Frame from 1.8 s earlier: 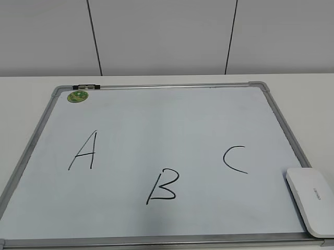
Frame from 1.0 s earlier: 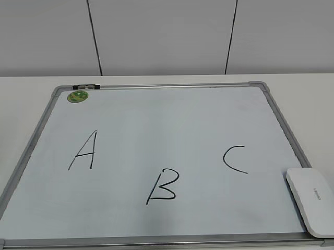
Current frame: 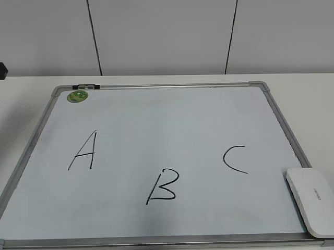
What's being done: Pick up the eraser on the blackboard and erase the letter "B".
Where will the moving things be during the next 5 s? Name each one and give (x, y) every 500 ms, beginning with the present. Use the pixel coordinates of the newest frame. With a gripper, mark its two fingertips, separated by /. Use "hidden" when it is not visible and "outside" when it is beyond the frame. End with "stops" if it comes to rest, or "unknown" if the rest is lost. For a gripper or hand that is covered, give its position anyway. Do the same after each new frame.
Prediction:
left gripper: outside (11, 137)/(26, 136) (15, 135)/(28, 135) (19, 141)/(32, 140) (24, 145)/(33, 144) stops
right gripper: outside outside outside outside outside outside outside outside (319, 192)/(333, 188) (313, 196)/(333, 190) (300, 199)/(333, 194)

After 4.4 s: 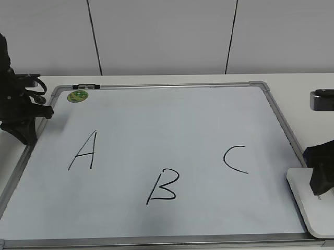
white board eraser: (315, 202) (315, 202) (315, 202) (315, 202) (315, 202) (315, 202) (308, 188) (283, 169) (248, 170) (213, 171) (195, 174)
right gripper: (315, 195)/(333, 190) (302, 198)/(333, 193) (293, 201)/(333, 196) (293, 203)/(333, 196) (294, 204)/(333, 195) (294, 205)/(333, 195) (287, 191)/(326, 183) (262, 172)/(300, 165) (229, 173)/(263, 165) (195, 175)/(226, 164) (177, 179)/(206, 166)

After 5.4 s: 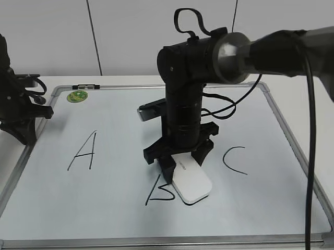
white board eraser: (187, 177) (165, 191) (146, 203) (148, 202) (158, 198) (163, 195) (169, 191) (202, 172) (234, 152) (264, 135) (269, 131)
metal-framed whiteboard: (161, 162) (160, 164) (160, 164) (161, 163) (166, 160) stops
left gripper: (26, 145)/(32, 144) (25, 145)/(31, 144) (26, 145)/(31, 144) (26, 145)/(32, 144) (31, 144)/(37, 143) stops
right gripper: (169, 183)/(197, 168) (145, 198)/(175, 179) (125, 209)/(158, 190) (127, 209)/(161, 189) (139, 203)/(169, 186) (143, 200)/(174, 183) (150, 197)/(181, 180) (183, 177)/(214, 162) (216, 156)/(247, 145) (246, 138)/(277, 129) (252, 135)/(284, 127)

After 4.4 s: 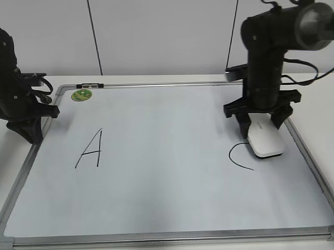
white board eraser: (263, 135) (269, 132) (274, 128) (279, 126) stops
left gripper: (32, 144)/(38, 143) (32, 144)/(38, 143) (32, 144)/(38, 143) (32, 144)/(38, 143) (32, 144)/(38, 143) (22, 132)/(36, 133) (0, 108)/(31, 111) outside outside outside outside
right gripper: (245, 139)/(277, 129) (251, 135)/(283, 127) (258, 132)/(290, 125) (263, 129)/(295, 124) (260, 128)/(294, 124) (263, 113)/(297, 111) (279, 90)/(315, 89) (298, 79)/(333, 78) outside outside outside

